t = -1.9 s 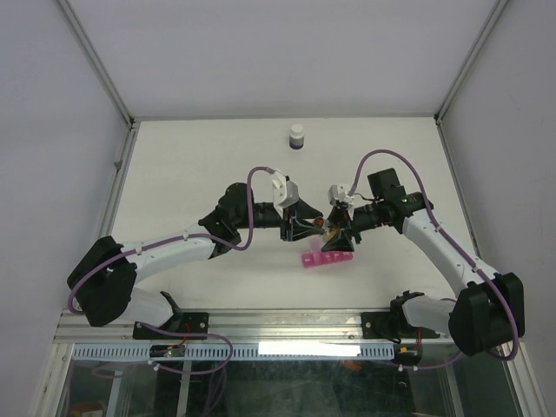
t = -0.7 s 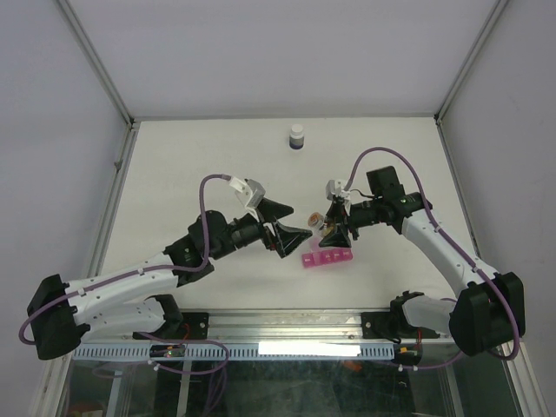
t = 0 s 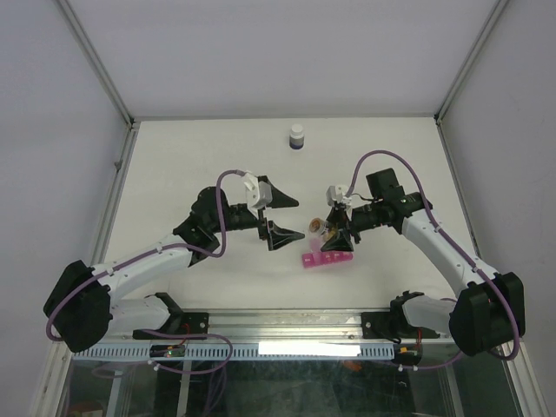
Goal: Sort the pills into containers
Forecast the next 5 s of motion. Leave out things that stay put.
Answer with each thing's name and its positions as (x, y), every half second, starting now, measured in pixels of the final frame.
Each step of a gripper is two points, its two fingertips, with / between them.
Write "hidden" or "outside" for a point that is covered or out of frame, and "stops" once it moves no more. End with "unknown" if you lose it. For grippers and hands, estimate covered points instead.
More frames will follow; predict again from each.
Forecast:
small orange bottle cap: (316, 225) (316, 226) (318, 224) (319, 223) (318, 222) (317, 223) (316, 223) (316, 223) (318, 221) (317, 217) (315, 213)
robot's left gripper: (299, 203)/(304, 234) (319, 211)/(322, 241) (320, 224)/(321, 230) (317, 222)/(323, 226) (305, 214)/(325, 229) (299, 204)/(308, 233) (315, 219)/(316, 235) (319, 217)/(319, 231) (319, 219)/(321, 230) (312, 216)/(318, 219) (311, 213)/(318, 211)

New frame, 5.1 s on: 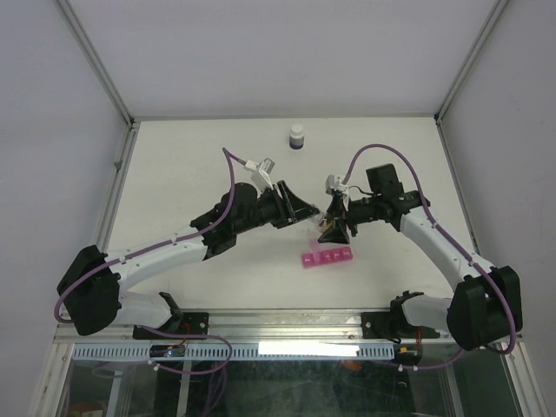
clear glass pill bottle: (328, 223) (327, 221) (327, 219) (332, 214) (370, 139) (380, 131) (368, 162) (345, 223) (333, 242) (330, 243) (328, 244)
small orange bottle cap: (314, 212) hidden hidden hidden (227, 222) (228, 222) hidden (227, 222) stops
robot's left gripper: (311, 213)/(318, 210) (290, 208)/(299, 207) (231, 218)/(241, 214) (219, 222)/(232, 217) (217, 204)/(241, 194) (243, 200)/(263, 203) (262, 210)/(272, 229) (289, 248)/(295, 282) (284, 244)/(295, 274) (279, 243)/(291, 273) (277, 243)/(289, 273)
robot's right gripper: (318, 239)/(318, 225) (319, 240)/(319, 225) (321, 237)/(321, 223) (323, 233)/(324, 219) (348, 159)/(355, 147) (364, 133)/(370, 116) (353, 169)/(357, 151) (338, 248)/(338, 232) (336, 263)/(333, 247) (337, 265)/(335, 250) (338, 267)/(337, 252)

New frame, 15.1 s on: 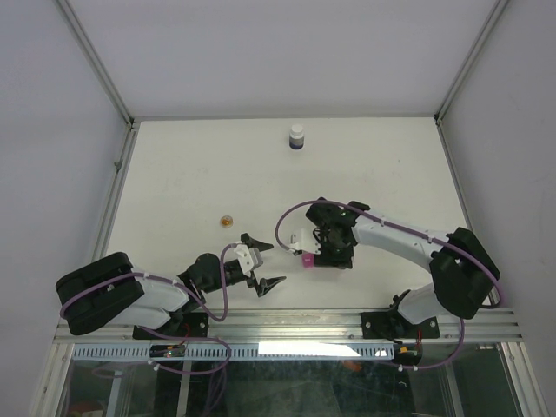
robot's left gripper: (273, 246)/(286, 276) (273, 246)/(286, 276) (273, 246)/(286, 276) (273, 246)/(286, 276) (273, 246)/(286, 276) (273, 246)/(286, 276) (273, 246)/(286, 276) (273, 246)/(286, 276) (273, 246)/(286, 276) (273, 246)/(286, 276) (275, 237)/(290, 262)
robot's right gripper: (342, 266)/(341, 251) (342, 263)/(342, 248) (341, 262)/(341, 246) (341, 264)/(340, 248) (342, 267)/(341, 251) (342, 266)/(342, 250) (342, 266)/(342, 250) (343, 266)/(343, 250) (343, 265)/(343, 249) (343, 265)/(343, 250) (331, 252)/(334, 236)

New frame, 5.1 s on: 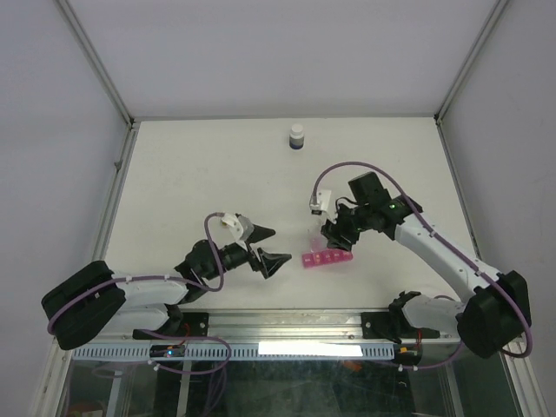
clear glass pill bottle: (327, 231) (316, 199) (326, 198) (329, 198) (328, 198) (328, 202) (330, 213) (329, 219) (328, 224) stops
small orange bottle cap: (227, 222) hidden (227, 222) (227, 222) (227, 222) (243, 220) (282, 217) (299, 219) (308, 218) stops
robot's left gripper: (274, 231)/(290, 254) (251, 214)/(274, 217) (225, 220)/(247, 219) (218, 219)/(235, 219) (221, 221)/(232, 221) (234, 218)/(245, 218) (283, 211)/(287, 213) (300, 215)/(304, 219) (307, 215)/(311, 218) (311, 216)/(315, 219) (311, 215)/(317, 218)
robot's right gripper: (328, 246)/(331, 230) (307, 209)/(310, 195) (318, 213)/(319, 199) (318, 215)/(319, 201) (318, 215)/(318, 201) (317, 219)/(318, 205) (321, 229)/(321, 214) (323, 235)/(323, 219) (321, 240)/(320, 224) stops

